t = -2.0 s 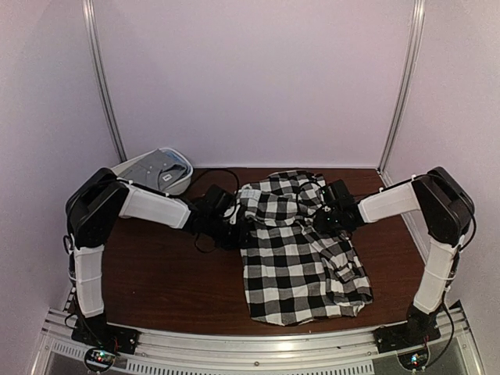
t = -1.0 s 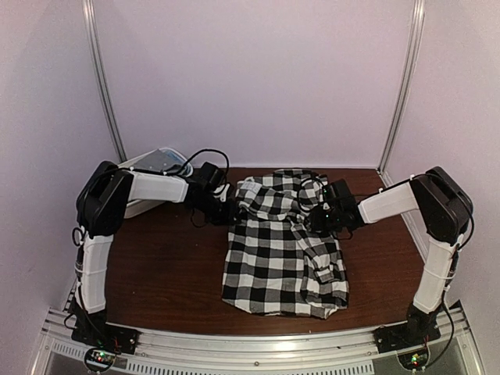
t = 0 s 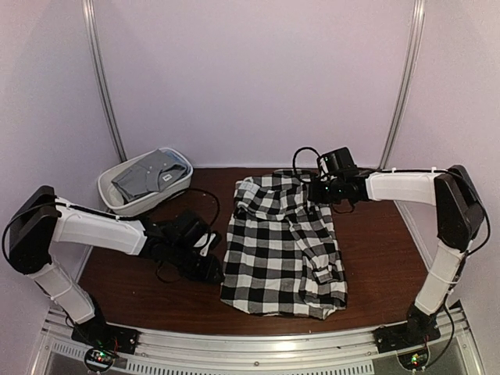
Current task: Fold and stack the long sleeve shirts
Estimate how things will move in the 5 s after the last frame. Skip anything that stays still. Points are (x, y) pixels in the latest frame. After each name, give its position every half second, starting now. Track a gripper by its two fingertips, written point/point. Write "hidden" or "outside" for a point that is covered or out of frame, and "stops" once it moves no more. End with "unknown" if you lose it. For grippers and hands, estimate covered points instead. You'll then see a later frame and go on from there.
black and white plaid shirt: (282, 247) (282, 245) (281, 240) (278, 237) (286, 233) (296, 237) (299, 238) (300, 239) (301, 239) stops
left gripper: (224, 278)/(220, 283) (227, 283)/(223, 290) (224, 287)/(222, 293) (217, 280)/(215, 284) (243, 275)/(241, 278) (274, 283)/(271, 286) (285, 284)/(282, 286) (289, 291)/(286, 293) (289, 295)/(286, 297) (294, 297)/(290, 300) (298, 279)/(290, 284)
right gripper: (308, 195)/(309, 199) (302, 165)/(302, 169) (299, 146)/(299, 150) (292, 132)/(293, 136) (308, 122)/(309, 126) (335, 129)/(336, 133) (342, 133)/(343, 137) (344, 134)/(344, 138) (349, 131)/(349, 135) (350, 135)/(351, 138) (349, 145)/(350, 149)

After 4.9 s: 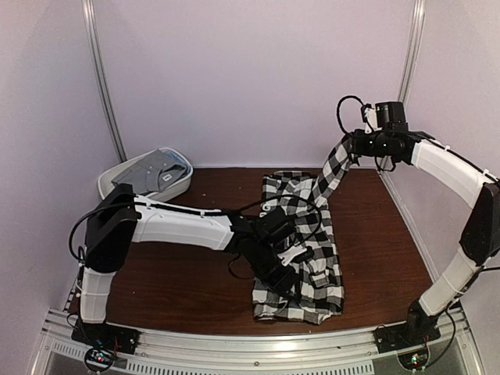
left gripper: (301, 295)/(291, 300) (291, 226)/(284, 231) (281, 221)/(276, 228) (269, 222)/(265, 228) (262, 225)/(259, 231) (262, 227)/(258, 232) (261, 230)/(257, 236) (270, 236)/(264, 241) (285, 234)/(281, 240) (286, 246)/(282, 250) (290, 240)/(284, 249)
right gripper: (349, 141)/(350, 145) (348, 160)/(348, 164) (320, 190)/(321, 194) (298, 222)/(300, 226) (283, 244)/(285, 248) (275, 255)/(278, 259) (266, 247)/(271, 257) (275, 194)/(281, 201) (282, 200)/(285, 206) (287, 204)/(292, 210) (291, 189)/(295, 196)

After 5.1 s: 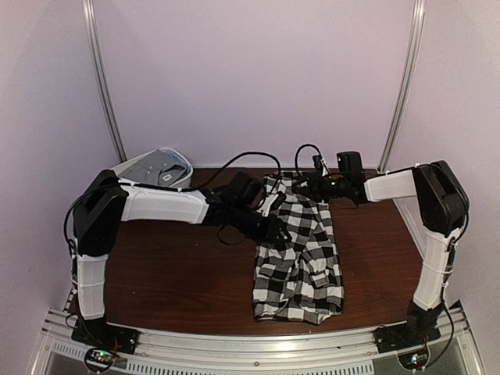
black and white plaid shirt: (298, 249) (298, 249) (298, 249) (298, 249) (298, 249) (298, 249) (296, 251) (272, 247) (261, 245) stops
left gripper: (291, 238)/(284, 248) (280, 275)/(273, 281) (277, 273)/(270, 280) (265, 244)/(261, 250) (265, 225)/(263, 229) (266, 223)/(264, 227) (263, 226)/(260, 231) (240, 221)/(238, 226) (231, 217)/(228, 222) (227, 209)/(223, 213) (224, 214)/(220, 218)
right gripper: (292, 186)/(295, 193) (296, 216)/(300, 222) (297, 217)/(301, 223) (310, 202)/(315, 209) (323, 217)/(326, 222) (327, 222)/(330, 227) (326, 224)/(329, 229) (313, 231)/(316, 235) (299, 238)/(302, 244) (281, 256)/(288, 266) (265, 277)/(273, 286)

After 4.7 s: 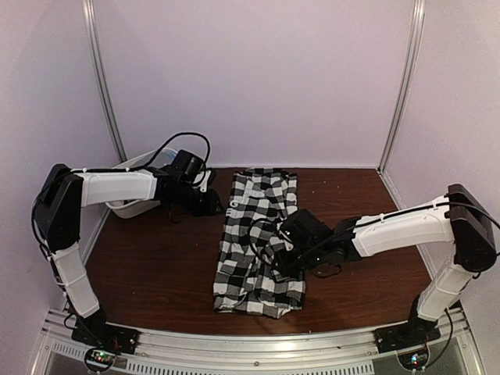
left gripper: (225, 210)/(221, 214) (223, 216)/(219, 220) (222, 219)/(219, 223) (225, 220)/(222, 224) (229, 220)/(225, 225) (231, 239)/(227, 244) (233, 258)/(229, 263) (232, 281)/(227, 286) (226, 302)/(221, 307) (223, 296)/(218, 301) (221, 284)/(217, 290)
right gripper: (272, 266)/(280, 276) (262, 283)/(269, 291) (256, 290)/(263, 297) (260, 270)/(266, 277) (265, 249)/(270, 257) (273, 258)/(277, 265) (281, 267)/(285, 275) (288, 283)/(291, 290) (293, 299)/(297, 306) (298, 296)/(303, 304) (299, 292)/(303, 299)

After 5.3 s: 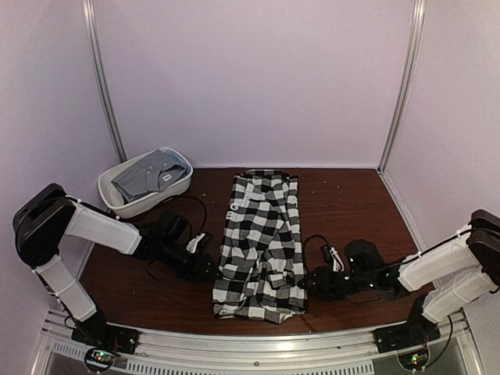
black and white plaid shirt: (262, 248) (261, 249) (258, 254) (255, 260) (255, 261) (255, 256) (254, 247) (254, 241) stops
left gripper: (223, 274)/(219, 280) (228, 270)/(225, 275) (224, 279)/(221, 283) (221, 286)/(218, 290) (223, 289)/(220, 293) (225, 282)/(222, 286) (226, 262)/(223, 266) (227, 248)/(224, 252) (228, 240)/(221, 254) (222, 252)/(215, 264) (225, 272)/(219, 281)
right gripper: (298, 283)/(302, 288) (286, 279)/(290, 284) (288, 284)/(291, 289) (291, 289)/(294, 293) (291, 288)/(294, 293) (288, 277)/(291, 282) (284, 258)/(285, 262) (278, 244)/(280, 248) (282, 241)/(286, 250) (290, 262)/(294, 273) (283, 270)/(287, 279)

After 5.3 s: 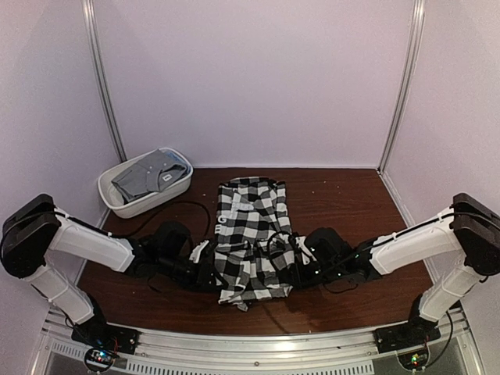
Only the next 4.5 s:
black and white plaid shirt: (253, 242) (251, 228) (254, 224) stops
left gripper: (227, 284)/(221, 291) (231, 250)/(224, 258) (233, 219)/(227, 232) (231, 214)/(226, 224) (230, 209)/(224, 217) (236, 211)/(231, 217) (255, 219)/(249, 225) (260, 214)/(252, 221) (253, 208)/(248, 216) (233, 213)/(229, 219)
right gripper: (278, 275)/(284, 283) (270, 246)/(275, 253) (274, 210)/(278, 219) (269, 211)/(273, 219) (263, 213)/(267, 220) (259, 214)/(264, 221) (266, 208)/(270, 214) (271, 211)/(276, 217) (276, 220)/(280, 225) (280, 216)/(284, 221)

